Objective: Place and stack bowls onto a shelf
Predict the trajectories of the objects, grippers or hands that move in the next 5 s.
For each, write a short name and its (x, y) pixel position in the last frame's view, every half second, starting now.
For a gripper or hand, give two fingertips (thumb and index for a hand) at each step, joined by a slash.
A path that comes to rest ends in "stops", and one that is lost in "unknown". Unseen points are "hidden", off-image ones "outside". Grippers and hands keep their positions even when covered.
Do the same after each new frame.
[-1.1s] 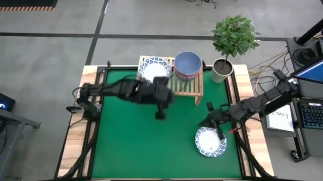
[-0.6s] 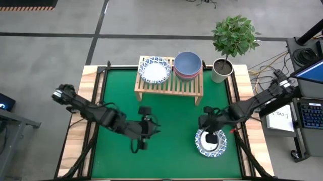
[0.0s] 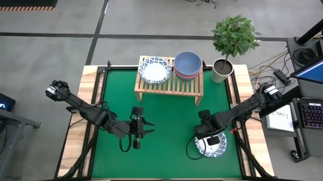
blue and white patterned plate: (211, 142) (210, 142) (207, 144) (180, 134) (158, 87) (153, 64) stops
robot's left gripper: (155, 126)/(155, 129) (156, 126)/(156, 130) (156, 126)/(156, 130) (155, 118)/(155, 122) (144, 104)/(145, 107) (142, 103)/(143, 107) (141, 102)/(142, 106) (141, 102)/(142, 106) (140, 112)/(140, 116) (132, 109)/(132, 112) (125, 99)/(125, 101)
robot's right gripper: (205, 132)/(203, 128) (205, 130)/(204, 126) (203, 131)/(203, 130) (181, 123)/(181, 123) (169, 74)/(169, 74) (163, 55)/(163, 55) (163, 55)/(164, 54) (166, 52)/(168, 49) (170, 86)/(169, 84) (186, 117)/(185, 114) (200, 115)/(200, 112)

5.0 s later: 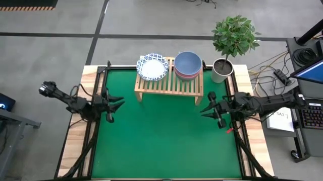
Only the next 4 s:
human hand: outside outside outside outside outside (35, 146)/(38, 150) (55, 120)/(58, 124) (33, 120)/(38, 125) (35, 89)/(40, 93)
robot's left gripper: (125, 99)/(125, 101) (117, 91)/(118, 93) (123, 98)/(123, 100) stops
robot's right gripper: (200, 115)/(200, 112) (210, 111)/(209, 109) (208, 112)/(207, 110) (203, 113)/(203, 111) stops

